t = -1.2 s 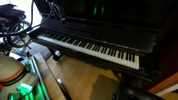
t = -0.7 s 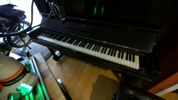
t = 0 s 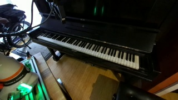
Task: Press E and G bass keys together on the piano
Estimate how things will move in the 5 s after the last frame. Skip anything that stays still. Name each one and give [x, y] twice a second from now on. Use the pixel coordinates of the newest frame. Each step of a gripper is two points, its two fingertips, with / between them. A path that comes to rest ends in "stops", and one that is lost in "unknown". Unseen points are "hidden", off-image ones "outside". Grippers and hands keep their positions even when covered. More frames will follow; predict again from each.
gripper: [64, 24]/[59, 20] [64, 24]/[59, 20] [60, 24]/[53, 22] [52, 28]/[46, 26] [47, 31]/[45, 31] [46, 32]/[45, 32] [47, 34]/[47, 34] [49, 37]/[49, 37] [52, 40]/[50, 39] [55, 42]/[52, 41] [55, 42]/[52, 42]

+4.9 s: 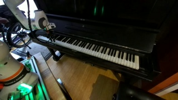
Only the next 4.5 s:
gripper: [55, 42]/[52, 42] [56, 42]/[52, 41] [56, 41]/[53, 41] [57, 41]/[54, 41] [57, 42]/[54, 41] [57, 42]/[54, 41] [57, 42]/[54, 41] [57, 42]/[55, 42] [56, 40]/[51, 38] [50, 35]/[44, 34]

